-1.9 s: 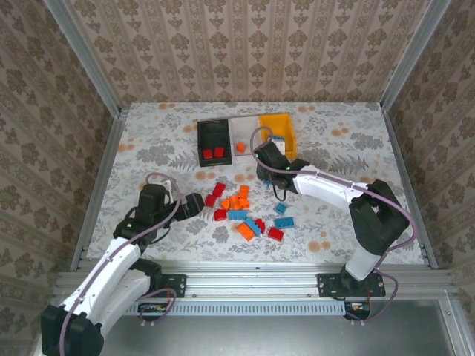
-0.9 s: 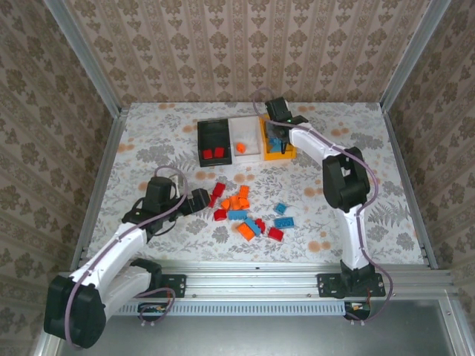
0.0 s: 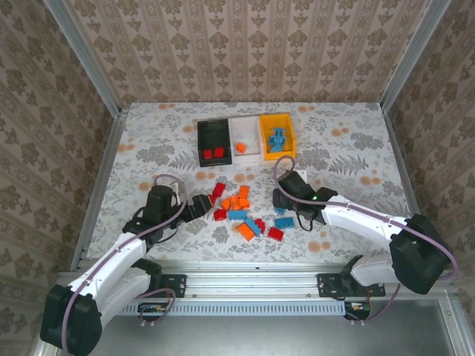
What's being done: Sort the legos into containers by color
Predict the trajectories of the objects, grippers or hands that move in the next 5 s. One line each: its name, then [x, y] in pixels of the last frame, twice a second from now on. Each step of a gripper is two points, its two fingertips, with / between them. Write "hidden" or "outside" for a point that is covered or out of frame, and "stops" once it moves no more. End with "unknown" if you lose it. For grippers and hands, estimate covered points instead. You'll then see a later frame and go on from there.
small blue lego brick: [281, 208] hidden hidden hidden hidden hidden [269, 131] stops
robot's left gripper: [190, 211]/[209, 202] [195, 212]/[214, 205] [194, 212]/[213, 205] [194, 213]/[213, 206] [196, 207]/[215, 198] [193, 204]/[212, 195] [193, 203]/[212, 195] [182, 216]/[201, 204] [196, 215]/[214, 206] stops
robot's right gripper: [279, 196]/[298, 196] [273, 209]/[290, 209] [276, 208]/[287, 208] [271, 201]/[281, 200] [274, 147]/[284, 147] [273, 130]/[286, 131] [275, 144]/[290, 143] [249, 208]/[262, 202] [288, 221]/[305, 222] [275, 223]/[292, 228] [265, 202]/[282, 207]

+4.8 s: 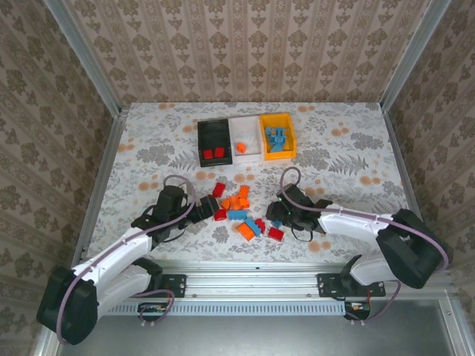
long blue lego brick: [282, 222] [282, 222] [283, 221] hidden hidden [278, 139] stops
robot's left gripper: [197, 213]/[216, 205] [195, 215]/[215, 206] [196, 216]/[216, 207] [197, 209]/[217, 201] [188, 206]/[207, 196] [191, 207]/[210, 196] [187, 216]/[206, 205] stops
robot's right gripper: [271, 213]/[288, 219] [268, 203]/[284, 205] [273, 212]/[284, 211] [277, 172]/[285, 172] [275, 133]/[282, 132] [270, 133]/[285, 130] [232, 205]/[249, 198] [232, 215]/[251, 207] [227, 212]/[247, 209] [230, 212]/[242, 210] [231, 211]/[240, 210]

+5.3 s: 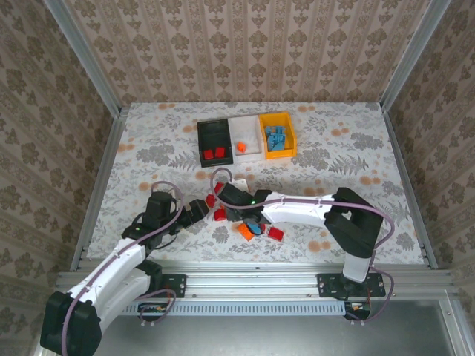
long blue lego brick: [252, 226] [252, 226] [252, 226] [252, 226] [252, 226] [252, 226] hidden [252, 226] [252, 225] [257, 200] [265, 166]
robot's left gripper: [188, 219]/[206, 208] [199, 211]/[217, 201] [203, 200]/[223, 192] [204, 198]/[224, 191] [206, 201]/[226, 195] [209, 205]/[227, 201] [199, 210]/[218, 205] [196, 210]/[216, 205] [195, 211]/[215, 205] [200, 209]/[219, 203] [207, 200]/[226, 194]
robot's right gripper: [232, 208]/[241, 207] [257, 156]/[267, 156] [275, 124]/[284, 125] [272, 130]/[286, 130] [274, 129]/[289, 129] [262, 195]/[273, 192] [248, 222]/[255, 218] [245, 222]/[253, 217] [246, 217]/[251, 213] [252, 184]/[258, 182] [270, 119]/[277, 119]

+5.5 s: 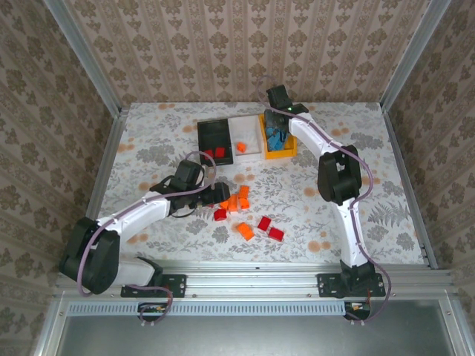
small orange lego brick: [244, 203] [244, 203] hidden hidden hidden hidden hidden hidden hidden [246, 143] [246, 143]
robot's left gripper: [207, 199]/[227, 194] [214, 199]/[232, 198] [184, 209]/[204, 200] [183, 209]/[201, 201] [185, 212]/[203, 203] [186, 212]/[204, 203] [188, 210]/[206, 201] [206, 208]/[224, 200] [195, 196]/[212, 186] [194, 197]/[211, 187] [209, 202]/[227, 197]
robot's right gripper: [271, 120]/[283, 119] [259, 138]/[272, 137] [237, 205]/[252, 200] [240, 199]/[252, 196] [246, 198]/[259, 195] [244, 202]/[257, 199] [247, 199]/[255, 197] [255, 182]/[263, 180] [253, 135]/[260, 134] [242, 137]/[253, 135] [247, 163]/[259, 159]

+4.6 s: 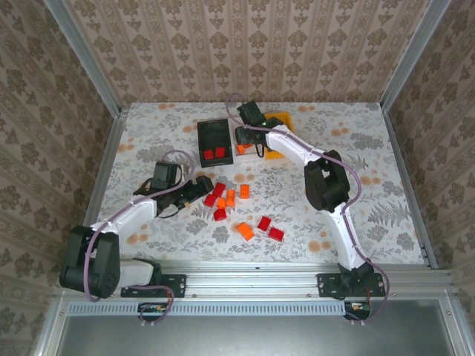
small orange lego brick: [220, 202] [220, 202] [220, 202] [220, 202] [220, 202] [220, 202] [221, 202] [221, 201] hidden hidden [222, 193]
robot's left gripper: [194, 197]/[211, 187] [214, 206]/[233, 203] [204, 212]/[222, 210] [206, 220]/[224, 216] [205, 220]/[221, 217] [205, 220]/[219, 217] [204, 219]/[220, 217] [204, 217]/[220, 216] [206, 212]/[218, 212] [208, 197]/[219, 197] [211, 184]/[222, 184]
robot's right gripper: [241, 136]/[253, 134] [250, 181]/[264, 176] [260, 215]/[279, 209] [264, 209]/[283, 204] [265, 205]/[284, 200] [267, 204]/[285, 200] [266, 203]/[284, 199] [266, 203]/[284, 198] [267, 203]/[286, 199] stops

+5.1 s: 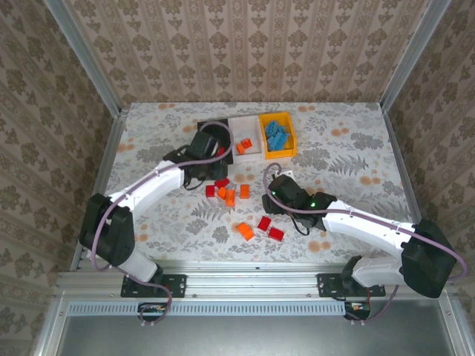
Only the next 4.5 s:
robot's left gripper: [211, 172]/[223, 172] [210, 138]/[221, 138] [209, 137]/[227, 136] [201, 185]/[216, 185] [204, 188]/[217, 188] [205, 188]/[217, 187] [204, 190]/[215, 190] [202, 192]/[218, 192] [202, 191]/[216, 190] [204, 192]/[213, 191]
robot's right gripper: [268, 198]/[287, 195] [274, 197]/[292, 193] [278, 192]/[297, 190] [270, 199]/[288, 195] [267, 196]/[285, 193] stops

